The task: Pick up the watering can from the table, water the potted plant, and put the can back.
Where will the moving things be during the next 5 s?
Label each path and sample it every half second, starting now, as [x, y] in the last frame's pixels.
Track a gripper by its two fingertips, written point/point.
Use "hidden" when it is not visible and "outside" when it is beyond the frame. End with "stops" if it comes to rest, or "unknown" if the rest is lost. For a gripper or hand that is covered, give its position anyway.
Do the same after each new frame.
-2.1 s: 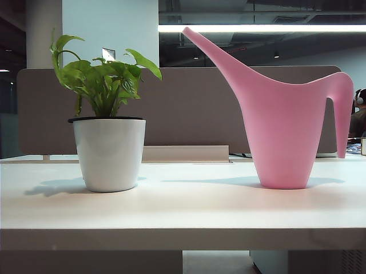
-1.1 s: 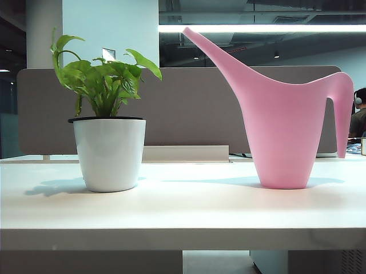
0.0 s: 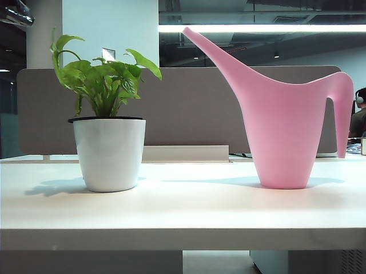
robot's right gripper: outside outside outside outside outside outside outside outside [356, 126]/outside [329, 129]/[355, 128] [322, 119]/[348, 118]

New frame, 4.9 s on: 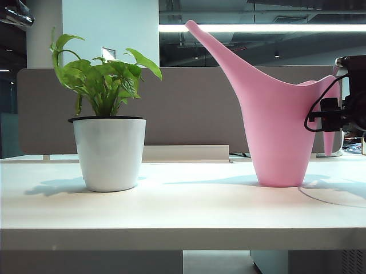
pink watering can: [275, 110] [273, 110] [271, 110] [272, 110] [272, 110] [272, 110] [272, 110] [272, 110] [270, 109] [268, 110] [267, 107]
robot's right gripper: [322, 121]/[347, 119] [317, 126]/[341, 124] [310, 135]/[334, 135] [328, 132]/[351, 131] [333, 115]/[351, 115] [322, 117]/[338, 117] [314, 116]/[330, 116] [311, 120]/[325, 120] [305, 116]/[316, 116] [304, 116]/[312, 116] [305, 117]/[313, 118]

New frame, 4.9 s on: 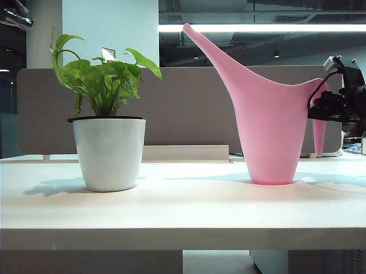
pink watering can: [268, 111] [260, 86] [253, 62] [243, 46] [234, 49] [235, 44] [236, 30] [239, 29] [241, 24] [237, 26] [238, 29]
robot's left gripper: [36, 30]/[36, 30] [36, 31]/[36, 31] [35, 31]/[35, 31] [35, 32]/[35, 32] [35, 32]/[35, 32] [35, 32]/[35, 32] [35, 32]/[35, 32] [35, 32]/[35, 32] [29, 34]/[29, 34] outside outside
robot's right gripper: [305, 117]/[314, 118] [303, 95]/[312, 95] [291, 75]/[299, 75] [284, 49]/[292, 48] [270, 40]/[278, 37] [269, 29]/[277, 25] [273, 12]/[281, 7] [274, 10]/[282, 5] [276, 4]/outside outside outside

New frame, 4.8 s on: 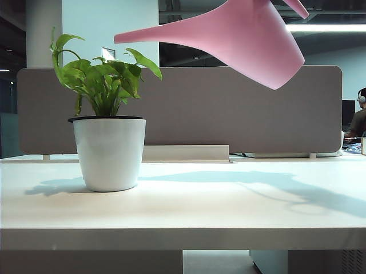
pink watering can: [236, 29] [242, 29] [236, 13] [241, 13] [224, 16] [214, 30] [224, 59] [245, 90] [250, 102] [247, 108] [245, 114]
robot's right gripper: outside outside outside outside outside [251, 21]/[261, 19] [271, 58]/[282, 57] [302, 81]/[314, 81] [300, 97]/[311, 97] [295, 109]/[307, 110] [293, 111]/[304, 112]

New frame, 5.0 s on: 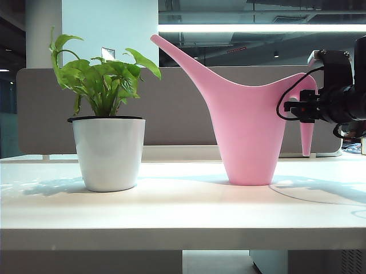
robot's right gripper: [293, 111]/[304, 112] [289, 111]/[305, 111] [287, 111]/[309, 112] [299, 111]/[321, 111] [329, 69]/[330, 70] [343, 83]/[344, 83] [350, 120]/[351, 120] [361, 148]/[362, 148] [364, 148]/[365, 148] outside outside

